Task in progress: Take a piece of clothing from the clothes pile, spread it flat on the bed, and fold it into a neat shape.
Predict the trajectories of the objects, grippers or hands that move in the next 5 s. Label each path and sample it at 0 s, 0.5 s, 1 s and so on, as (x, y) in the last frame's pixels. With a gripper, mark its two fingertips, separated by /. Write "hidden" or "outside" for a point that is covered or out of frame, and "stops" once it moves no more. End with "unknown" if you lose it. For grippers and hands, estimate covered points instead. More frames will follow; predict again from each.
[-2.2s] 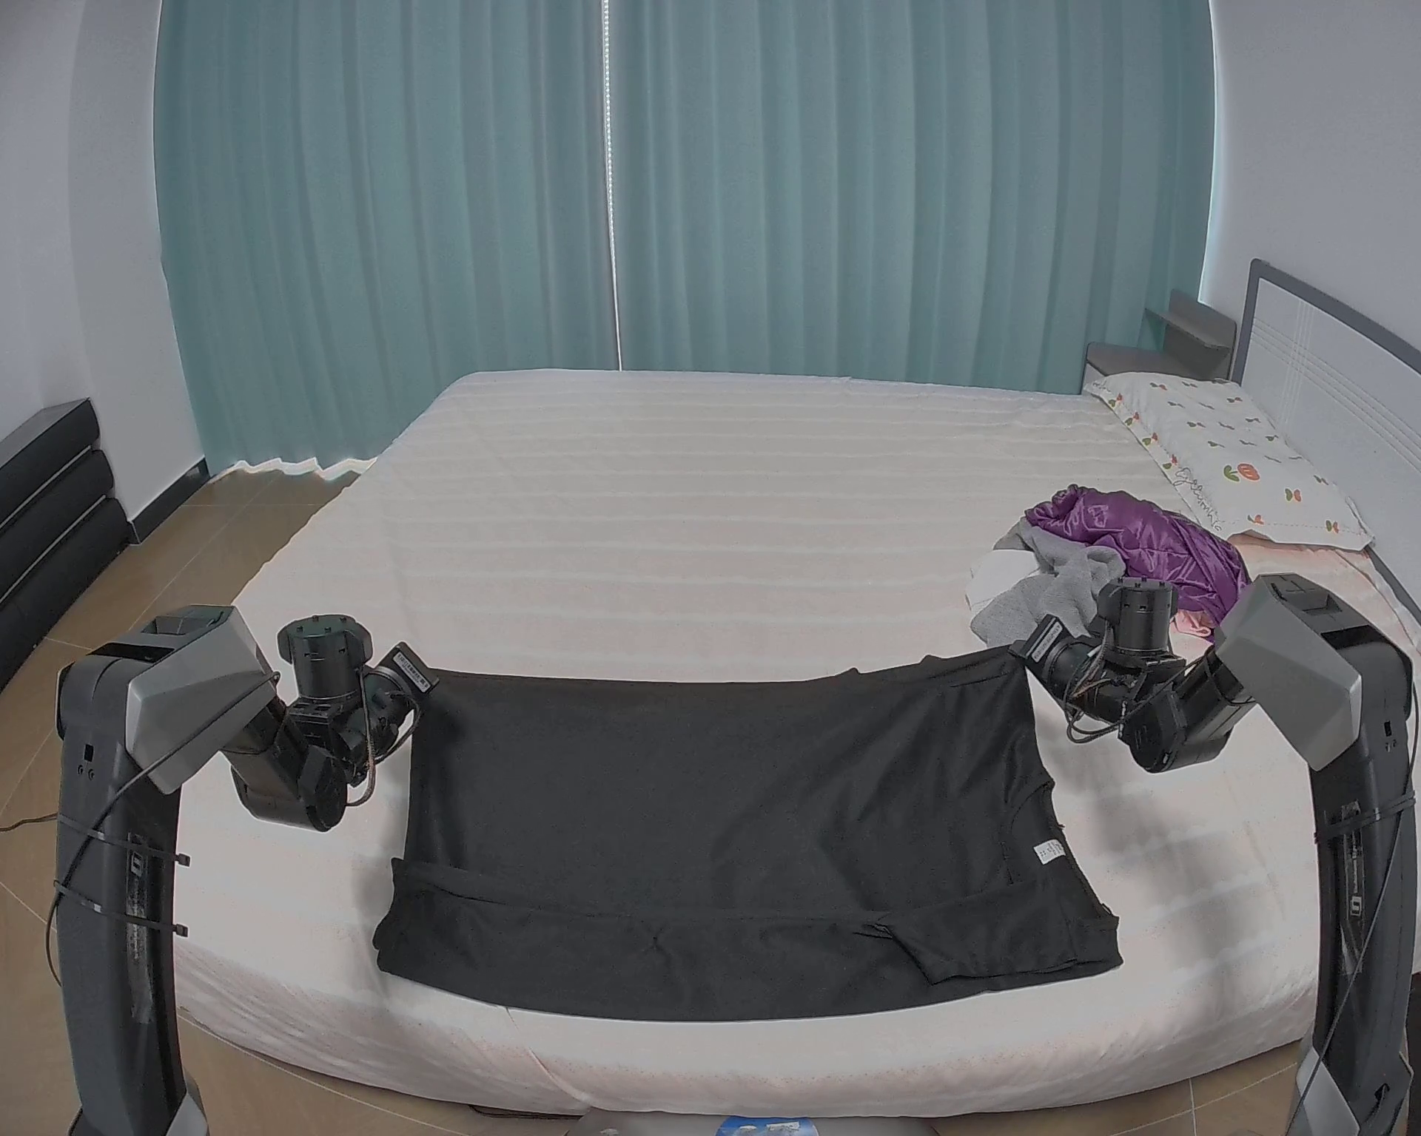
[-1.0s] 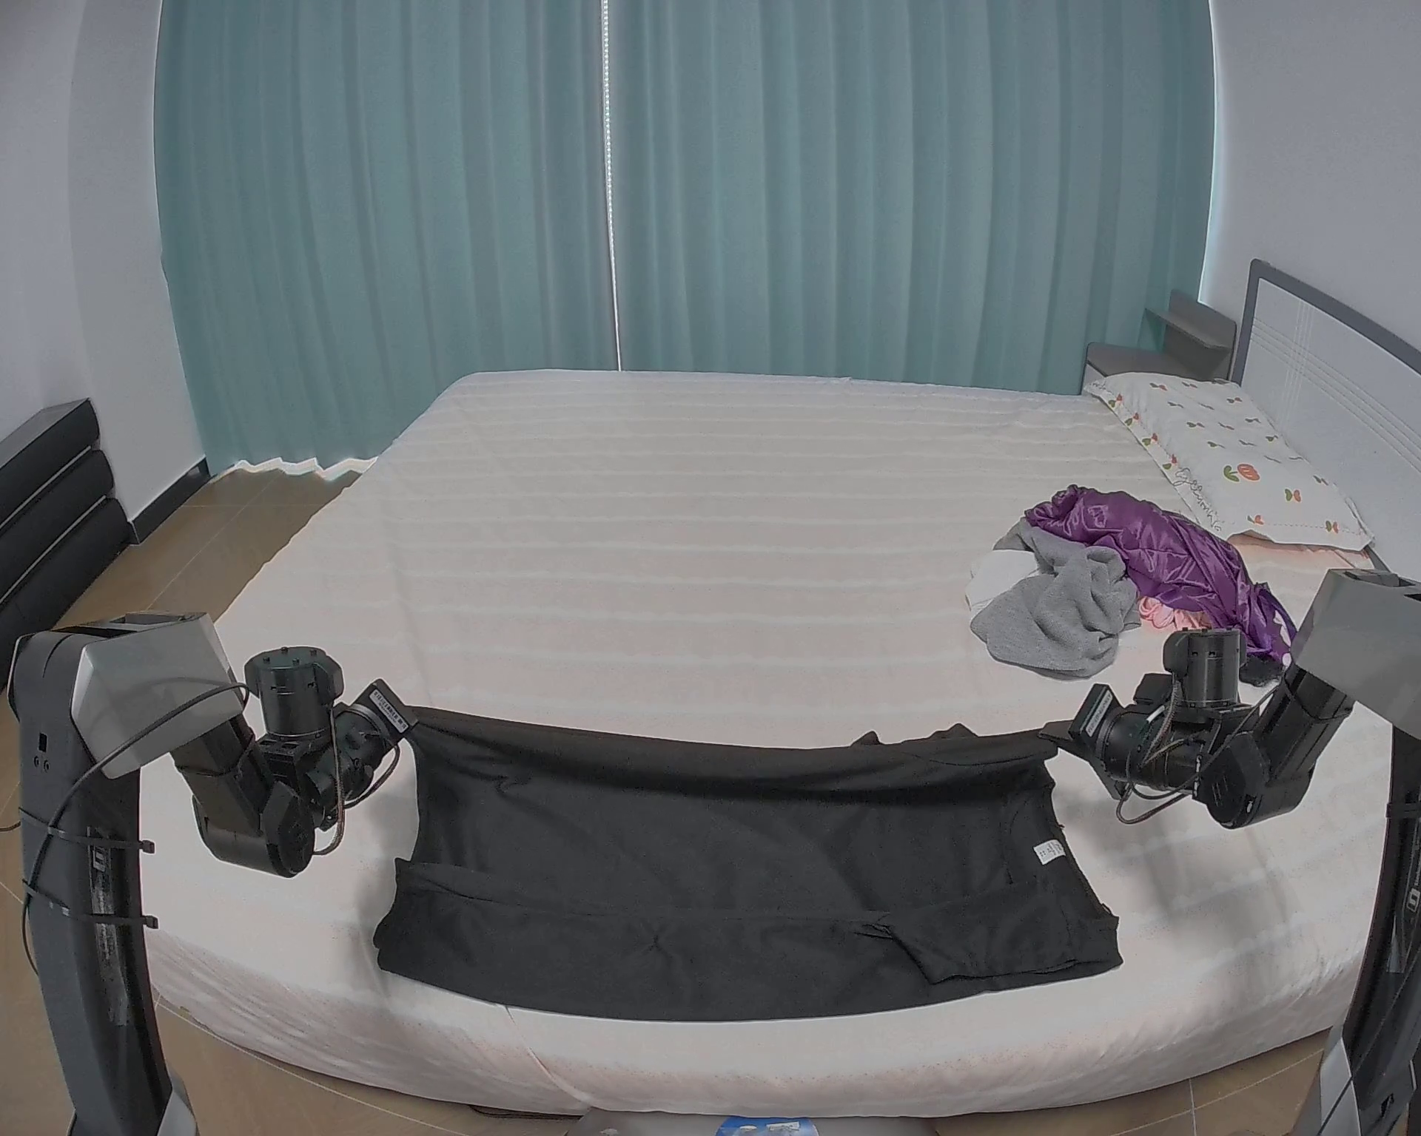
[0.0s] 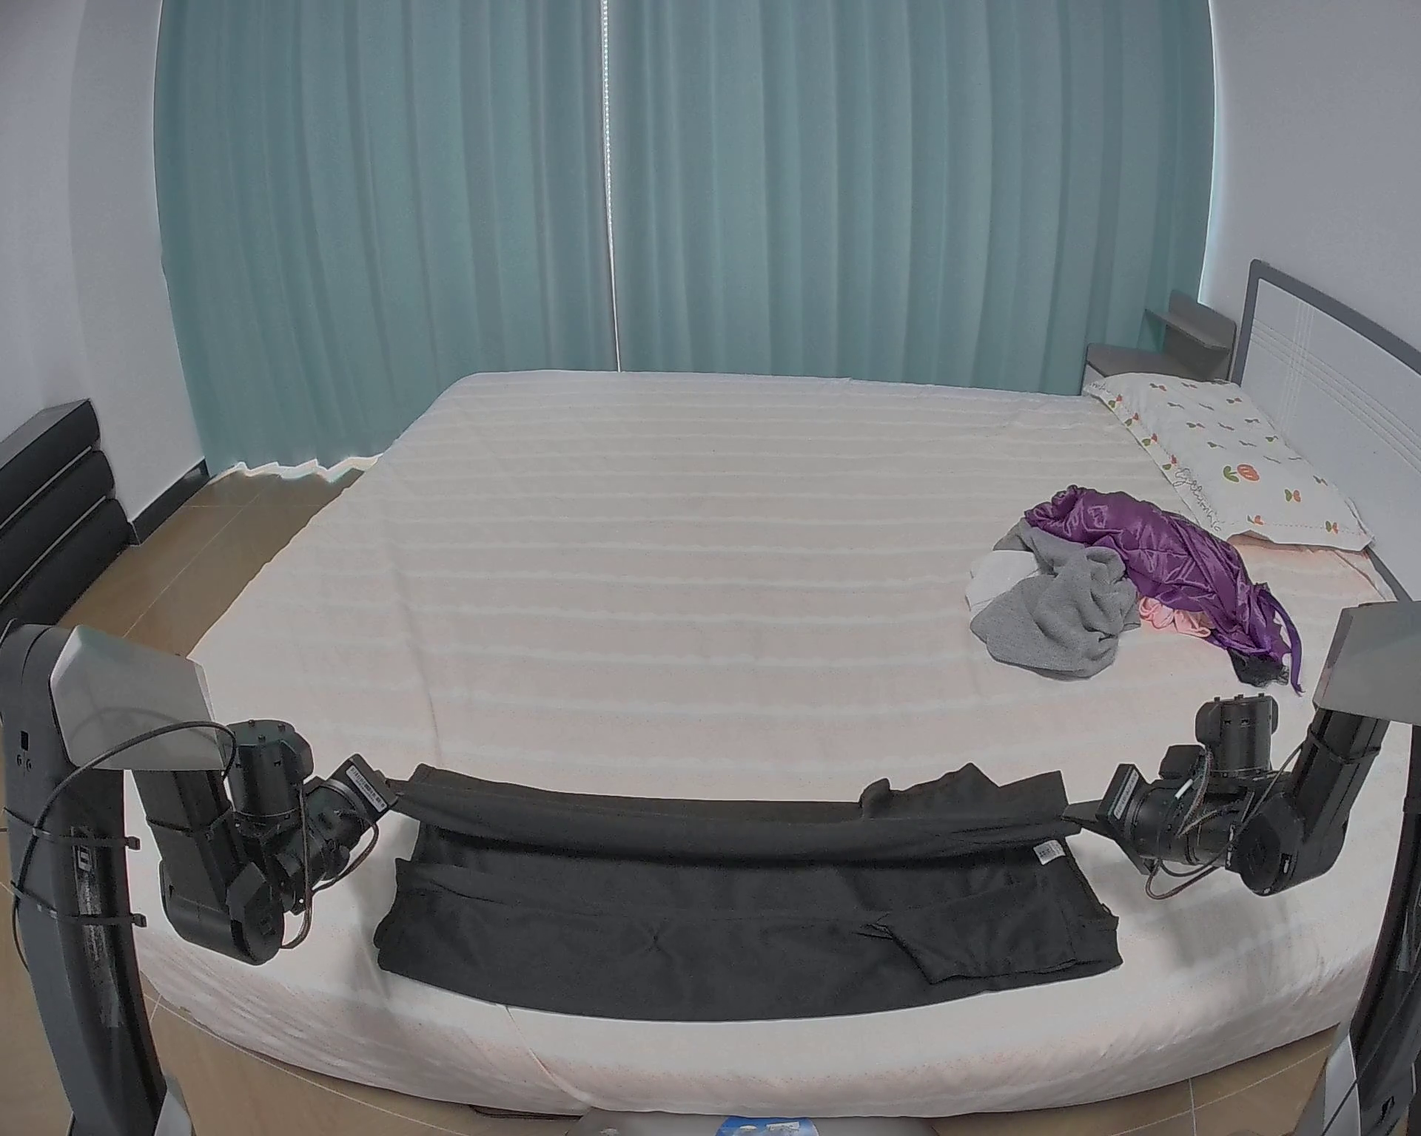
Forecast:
robot's left gripper: (375, 777)/(378, 774) (376, 836)/(384, 828) (354, 846)/(415, 796) (400, 796)/(464, 745) (428, 772)/(432, 769) (403, 766)/(406, 763) (403, 765)/(406, 762) (404, 767)/(407, 764) (392, 778)/(419, 753) (365, 799)/(421, 737) (361, 855)/(413, 784)
robot's right gripper: (1070, 812)/(1072, 815) (1069, 858)/(1074, 861) (1048, 796)/(1098, 841) (1035, 772)/(1081, 821) (1031, 777)/(1078, 826) (1034, 767)/(1083, 815) (1030, 776)/(1071, 813) (1052, 769)/(1055, 772) (1051, 760)/(1064, 774) (1052, 753)/(1094, 815) (1054, 784)/(1089, 851)

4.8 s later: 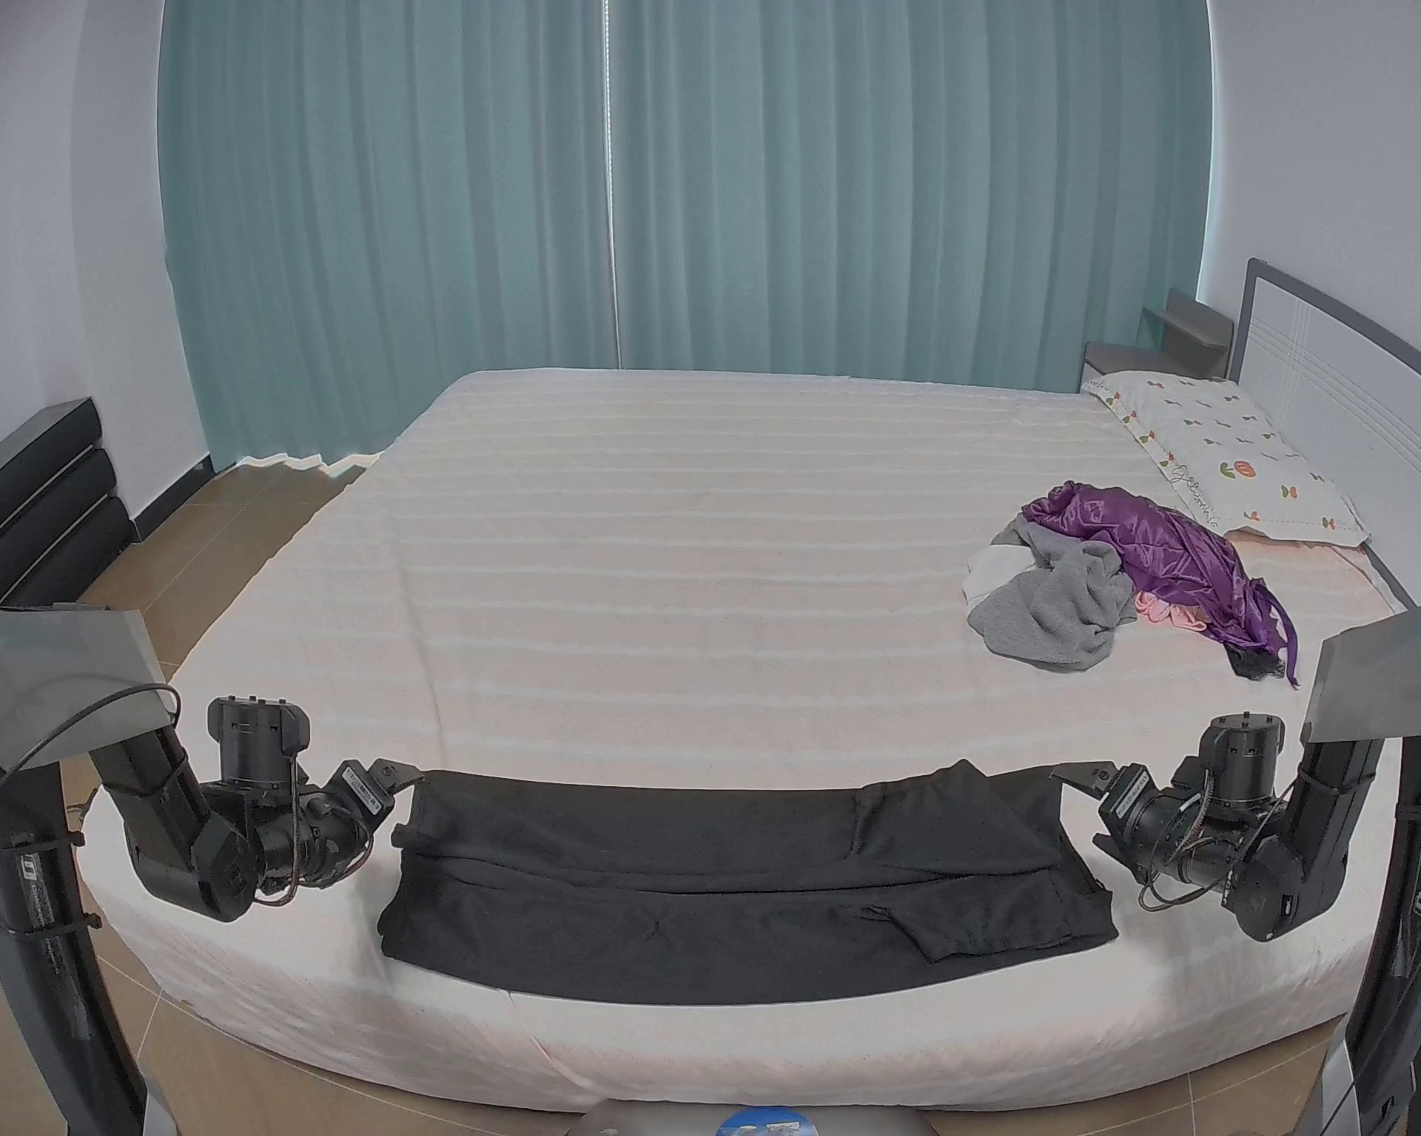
black shirt: (744, 885) (744, 863) stops
robot's left gripper: (361, 840)/(415, 773) (371, 877)/(427, 811) (373, 923)/(445, 875) (400, 904)/(404, 901) (384, 907)/(388, 904) (384, 907)/(388, 905) (385, 908)/(389, 905) (372, 903)/(376, 900) (362, 909)/(366, 907) (345, 926)/(380, 909) (329, 902)/(400, 852)
robot's right gripper: (1059, 773)/(1098, 837) (1051, 797)/(1085, 865) (1049, 807)/(1082, 874) (1059, 818)/(1096, 882) (1064, 866)/(1111, 923) (1061, 881)/(1114, 936) (1091, 895)/(1096, 900) (1103, 900)/(1107, 903) (1106, 918)/(1110, 921) (1094, 928)/(1111, 939) (1103, 841)/(1156, 892)

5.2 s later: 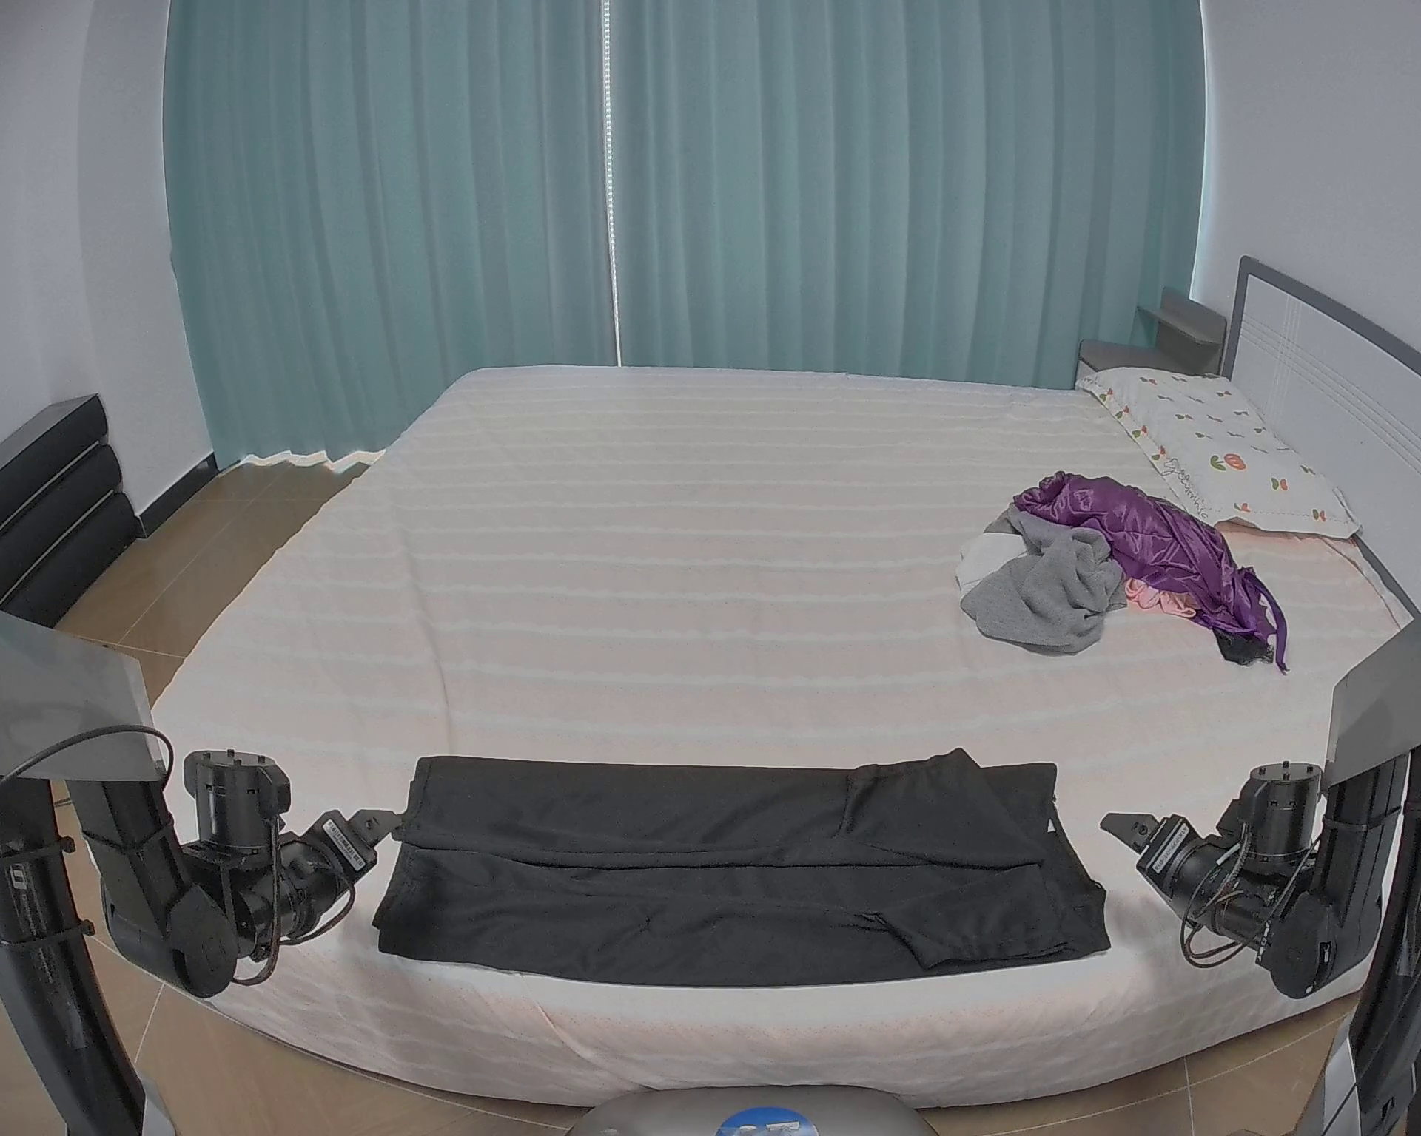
black shirt: (742, 868) (742, 885) (742, 902) (742, 916) (742, 916) (742, 916) (742, 916) (742, 916) (742, 916) (739, 903) (738, 878)
robot's left gripper: (329, 878)/(392, 819) (336, 865)/(393, 799) (348, 884)/(406, 820) (363, 888)/(423, 828) (393, 864)/(397, 861) (379, 839)/(383, 835) (379, 834)/(383, 830) (378, 834)/(382, 831) (378, 833)/(382, 830) (382, 763)/(386, 759) (378, 717)/(381, 714)
robot's right gripper: (1108, 823)/(1157, 878) (1102, 827)/(1149, 883) (1088, 837)/(1131, 896) (1080, 843)/(1121, 904) (1057, 847)/(1101, 907) (1009, 845)/(1059, 901) (1004, 836)/(1059, 891) (1007, 856)/(1065, 906) (1034, 863)/(1038, 867) (1047, 773)/(1051, 778) (1053, 731)/(1057, 735)

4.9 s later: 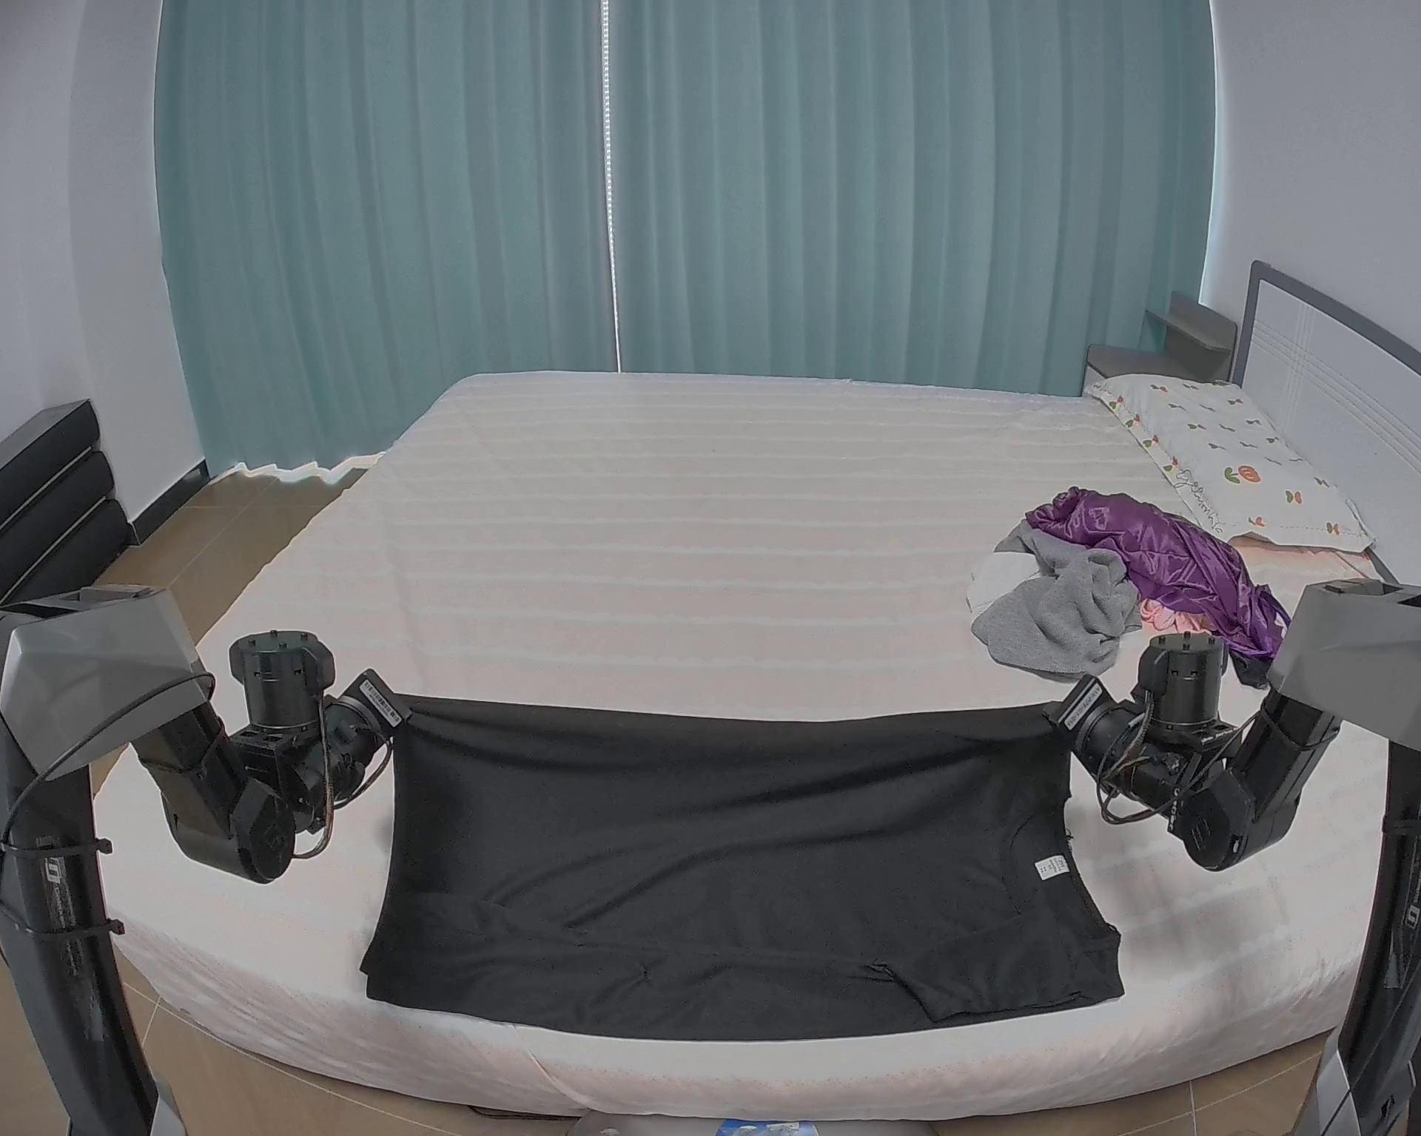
black shirt: (737, 870) (739, 912) stops
robot's left gripper: (381, 701)/(384, 698) (363, 794)/(367, 791) (369, 865)/(379, 859) (344, 847)/(411, 798) (385, 803)/(447, 764) (400, 780)/(404, 778) (375, 798)/(425, 755) (373, 865)/(443, 825) (373, 901)/(453, 882) (412, 881)/(417, 880) (392, 871)/(397, 869)
robot's right gripper: (1053, 710)/(1057, 715) (1054, 819)/(1059, 823) (1049, 872)/(1055, 876) (1038, 796)/(1091, 848) (1022, 770)/(1070, 822) (1017, 779)/(1065, 831) (1021, 772)/(1064, 829) (1022, 770)/(1065, 827) (1022, 773)/(1064, 830) (1024, 774)/(1067, 830) (1006, 819)/(1056, 855)

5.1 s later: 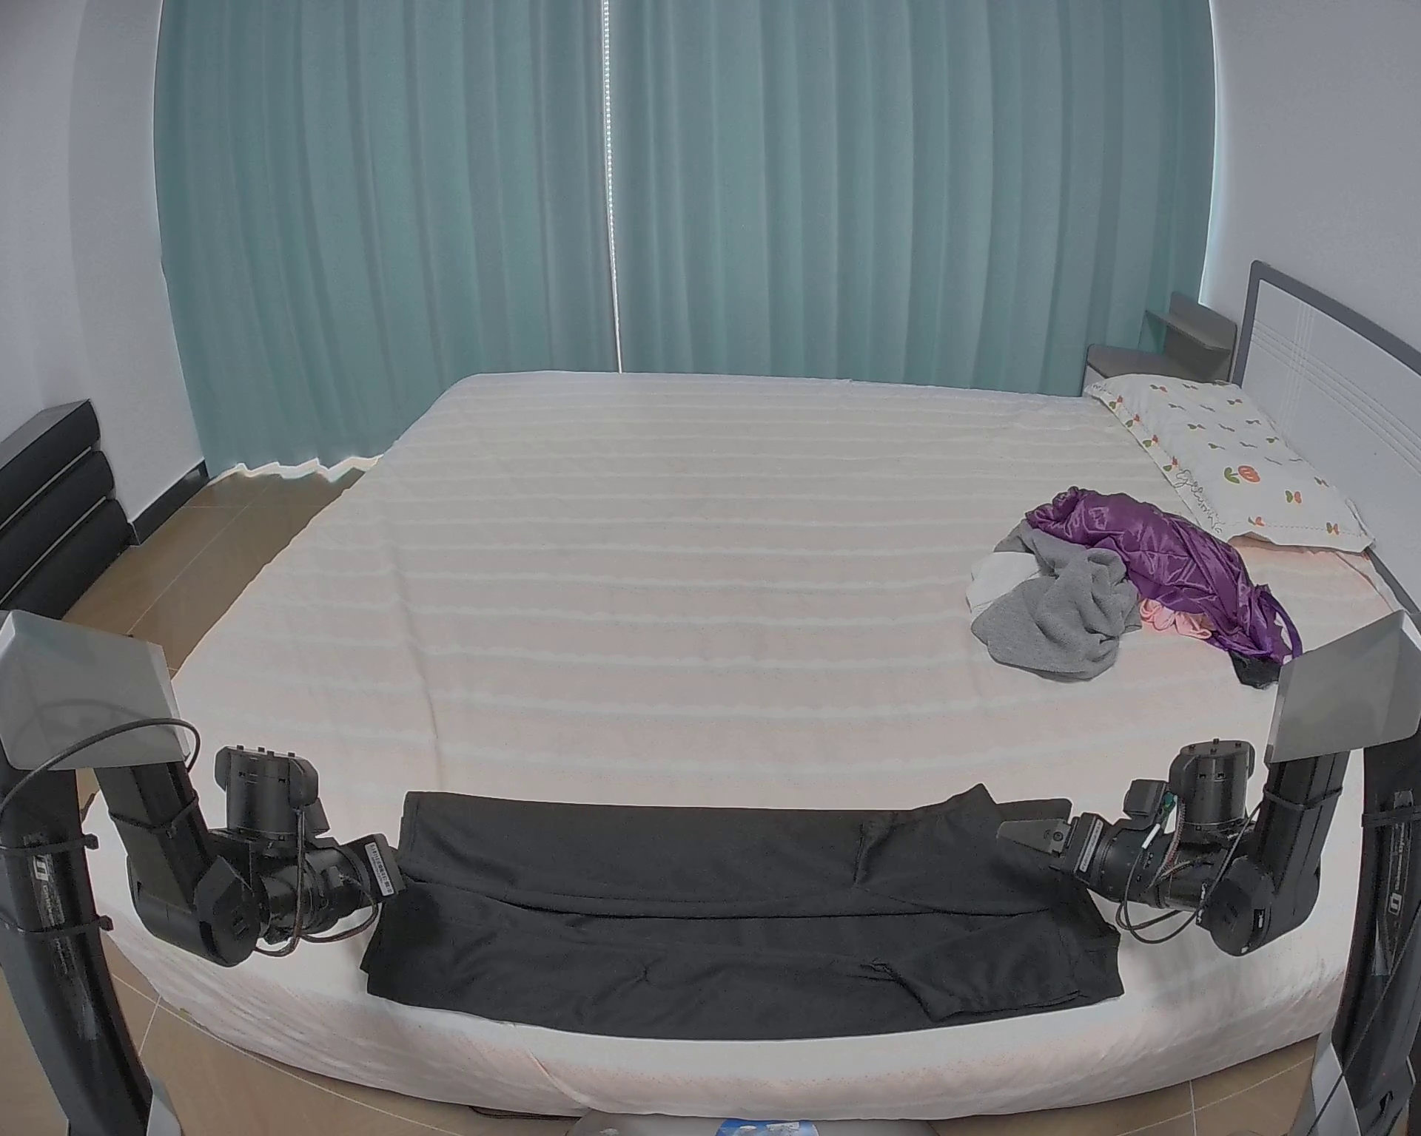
robot's left gripper: (389, 868)/(394, 866) (383, 863)/(388, 861) (384, 864)/(388, 862) (385, 865)/(389, 864) (384, 866)/(388, 864) (380, 864)/(385, 863) (374, 862)/(378, 860) (370, 861)/(374, 860) (378, 868)/(383, 867) (381, 873)/(390, 869) (343, 880)/(419, 849)
robot's right gripper: (1005, 829)/(1057, 860) (1001, 863)/(1057, 883) (1016, 897)/(1070, 905) (1016, 921)/(1062, 921) (1048, 914)/(1051, 914) (1060, 896)/(1063, 897) (1061, 879)/(1064, 880) (1058, 873)/(1060, 874) (1048, 873)/(1051, 874) (1043, 878)/(1047, 879) (1032, 846)/(1076, 880)

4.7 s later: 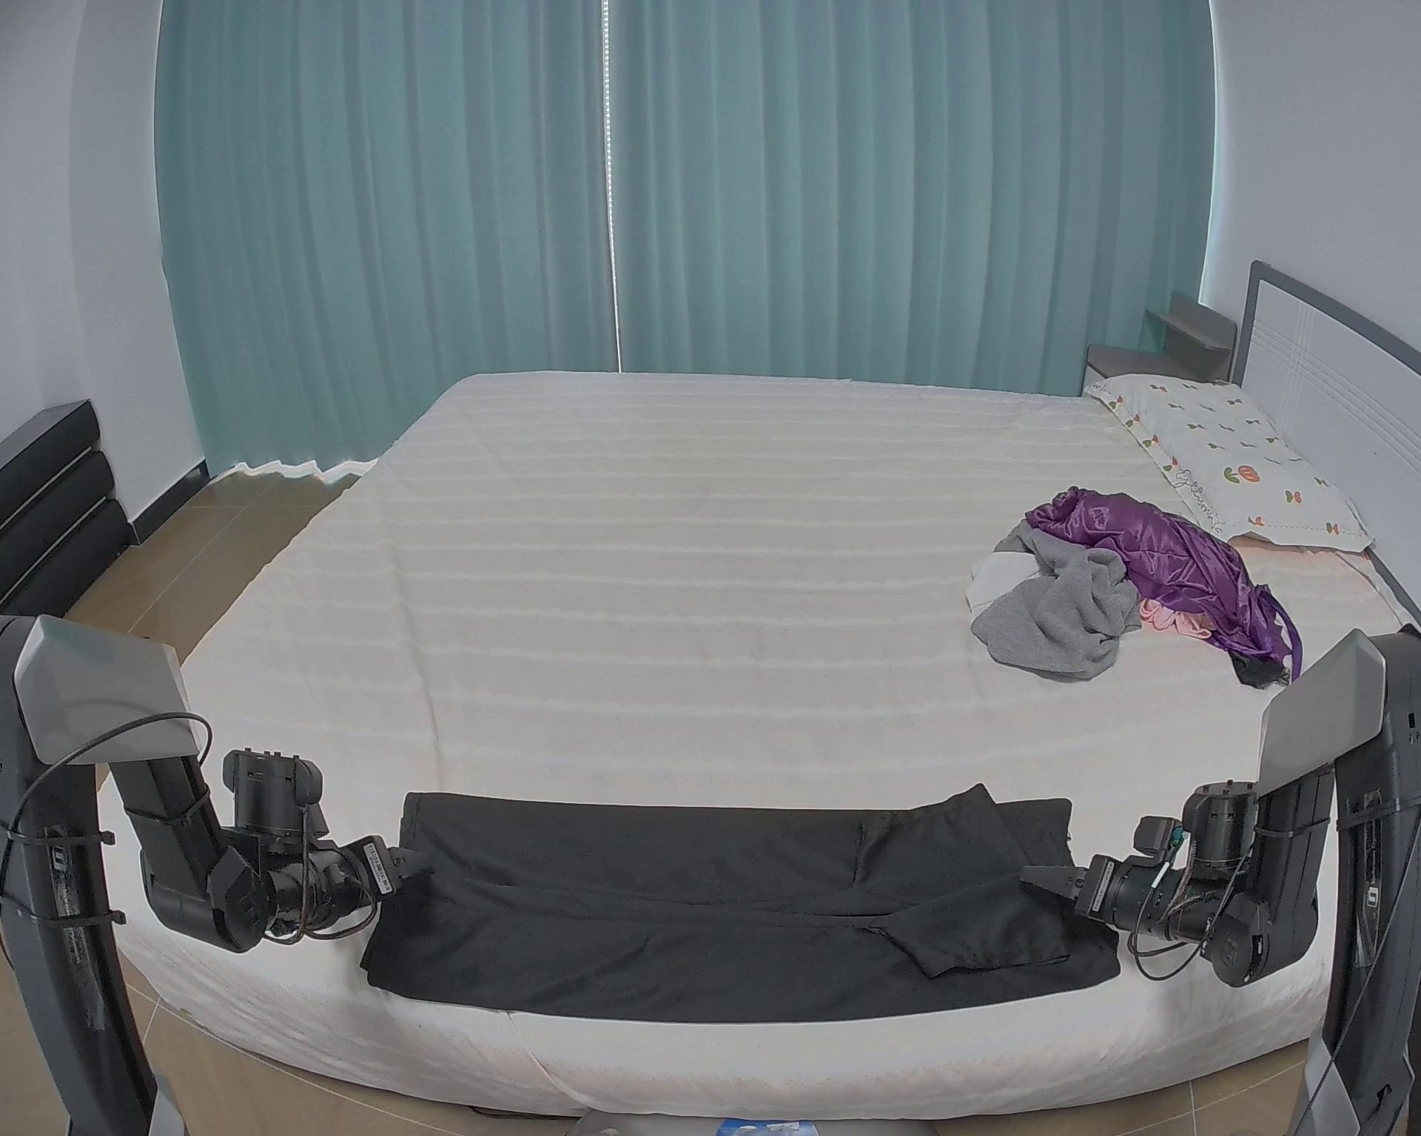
black shirt: (742, 907) (742, 907) (742, 907) (742, 907) (742, 907) (742, 907) (742, 907) (742, 907) (743, 902) (742, 883) (740, 865)
robot's left gripper: (357, 883)/(417, 860) (342, 868)/(416, 835) (381, 847)/(457, 824) (384, 867)/(464, 856) (386, 871)/(466, 860) (385, 863)/(464, 848) (395, 876)/(478, 865) (437, 869)/(443, 868) (435, 856)/(441, 855) (436, 849)/(441, 847) (443, 826)/(448, 824)
robot's right gripper: (1029, 873)/(1060, 885) (1042, 831)/(1082, 870) stops

